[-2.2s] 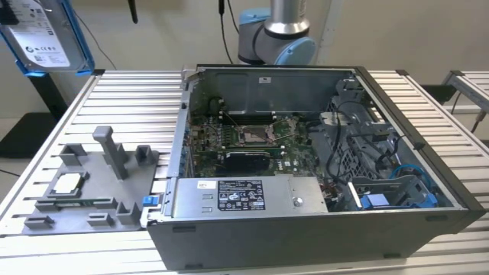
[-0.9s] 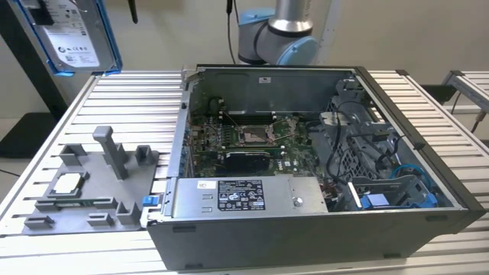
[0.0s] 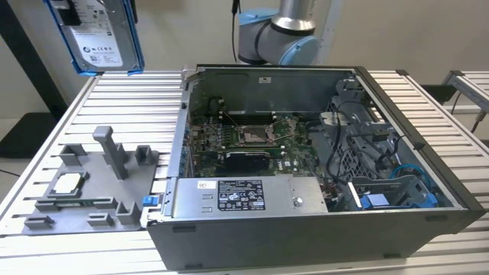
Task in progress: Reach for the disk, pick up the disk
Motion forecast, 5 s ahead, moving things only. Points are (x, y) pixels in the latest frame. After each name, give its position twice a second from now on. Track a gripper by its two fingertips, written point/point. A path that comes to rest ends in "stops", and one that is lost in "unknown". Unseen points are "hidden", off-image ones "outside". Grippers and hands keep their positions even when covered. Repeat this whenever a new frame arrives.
hard disk in blue caddy: (98, 29) (113, 29) (128, 29) (143, 29) (156, 29) (167, 30) (184, 30) (196, 30) (207, 31) (218, 33) (230, 34)
gripper: (79, 21)/(79, 21) (94, 21)/(94, 21) (109, 22)/(109, 22) (124, 22)/(124, 22) (139, 22)/(139, 22) (154, 22)/(154, 22) (168, 22)/(168, 22) (180, 22)/(180, 22) (191, 24)/(191, 24) (202, 26)/(202, 26) (214, 27)/(214, 27)

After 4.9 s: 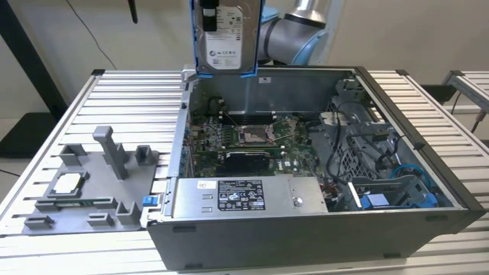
hard disk in blue caddy: (228, 34) (240, 34) (254, 34) (270, 34) (282, 34) (293, 34) (304, 34) (314, 34) (324, 35) (334, 35) (343, 35)
gripper: (212, 27)/(212, 27) (226, 27)/(226, 27) (239, 28)/(239, 28) (253, 28)/(253, 28) (265, 28)/(265, 28) (276, 28)/(276, 28) (287, 28)/(287, 28) (298, 28)/(298, 28) (308, 28)/(308, 28) (319, 28)/(319, 28) (329, 29)/(329, 29)

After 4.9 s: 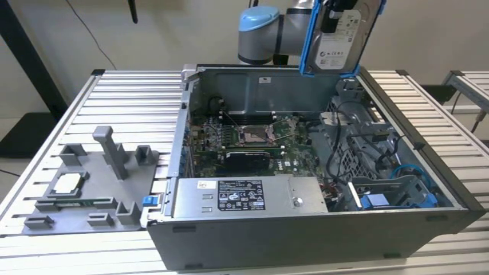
hard disk in blue caddy: (342, 35) (347, 35) (352, 35) (357, 35) (358, 35) (359, 35) (360, 36) (362, 36) (364, 38) (368, 40) (371, 43)
gripper: (327, 29)/(327, 29) (336, 29)/(336, 29) (340, 29)/(340, 29) (340, 29)/(340, 29) (341, 30)/(341, 30) (342, 30)/(342, 30) (344, 30)/(344, 30) (344, 30)/(344, 30) (346, 32)/(346, 32) (349, 34)/(349, 34) (352, 37)/(352, 37)

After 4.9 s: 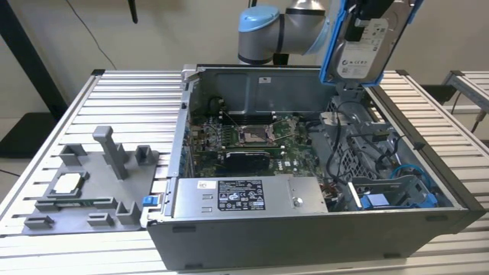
hard disk in blue caddy: (371, 43) (374, 45) (377, 48) (381, 50) (385, 53) (392, 58) (399, 65) (406, 71) (416, 82) (424, 96) (432, 110)
gripper: (351, 36)/(351, 36) (355, 39)/(355, 39) (358, 42)/(358, 42) (361, 45)/(361, 45) (364, 48)/(364, 48) (369, 53)/(369, 53) (376, 60)/(376, 60) (383, 68)/(383, 68) (391, 76)/(391, 76) (398, 88)/(398, 88) (404, 104)/(404, 104)

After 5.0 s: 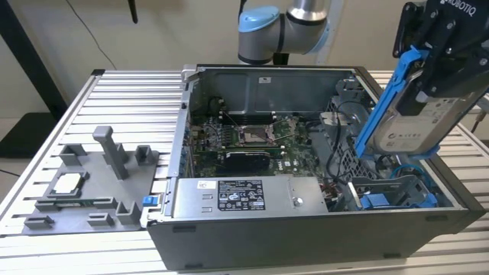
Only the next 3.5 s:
hard disk in blue caddy: (432, 110) (437, 124) (440, 137) (442, 147) (442, 152) stops
gripper: (404, 104)/(404, 104) (409, 119)/(409, 119) (413, 133)/(413, 133) (415, 143)/(415, 143) (416, 149)/(416, 149) stops

